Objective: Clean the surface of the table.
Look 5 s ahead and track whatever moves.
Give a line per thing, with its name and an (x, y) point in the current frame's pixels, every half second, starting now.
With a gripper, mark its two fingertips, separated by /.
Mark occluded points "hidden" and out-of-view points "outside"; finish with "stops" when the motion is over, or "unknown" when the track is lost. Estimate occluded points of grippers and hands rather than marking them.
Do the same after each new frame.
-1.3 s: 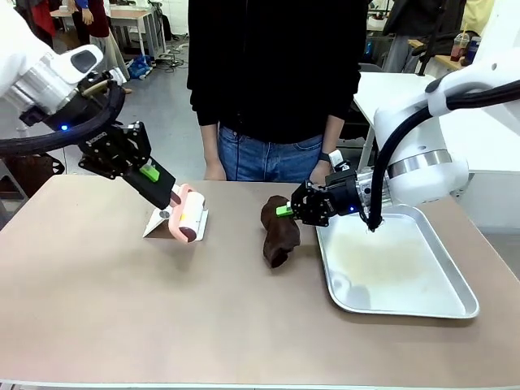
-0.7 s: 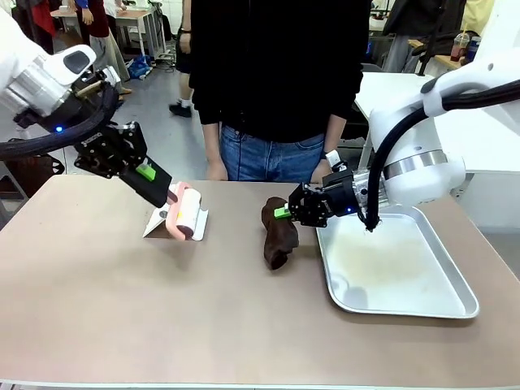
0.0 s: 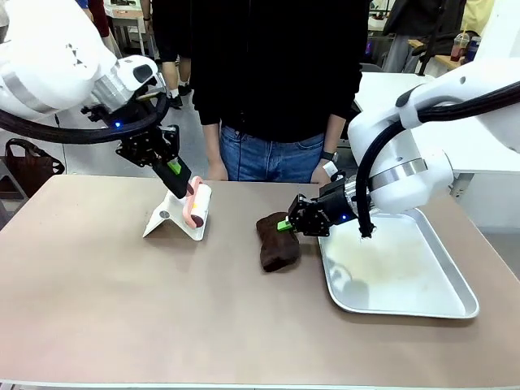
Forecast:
pink lint roller with black handle: (184, 192) (185, 204) (184, 205) (185, 205) (185, 205) (183, 205) stops
robot's left gripper: (178, 172)/(170, 174) (183, 183)/(174, 185) (182, 186)/(174, 188) (183, 186)/(174, 188) (184, 187)/(175, 189) (184, 187)/(175, 189) (188, 177)/(159, 185) (175, 163)/(140, 175) (160, 157)/(125, 172) (118, 145)/(91, 170) (56, 189)/(55, 216)
robot's right gripper: (281, 231)/(279, 228) (277, 236)/(275, 234) (276, 236)/(274, 233) (275, 234)/(272, 231) (274, 234)/(272, 232) (271, 235)/(269, 232) (279, 240)/(266, 222) (278, 241)/(264, 221) (282, 240)/(263, 218) (303, 226)/(274, 210) (296, 207)/(275, 180)

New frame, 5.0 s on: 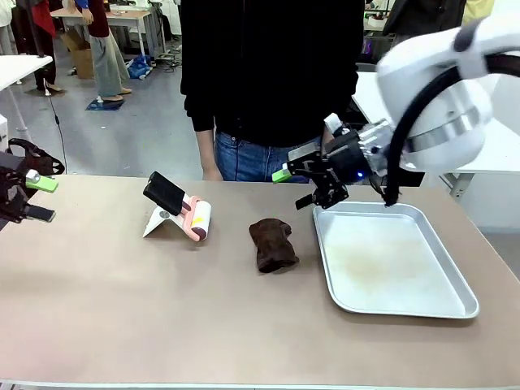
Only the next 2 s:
robot's left gripper: (56, 189)/(55, 216) (53, 170)/(62, 202) stops
robot's right gripper: (296, 207)/(275, 180) (352, 229)/(358, 194) (362, 227)/(371, 192) stops

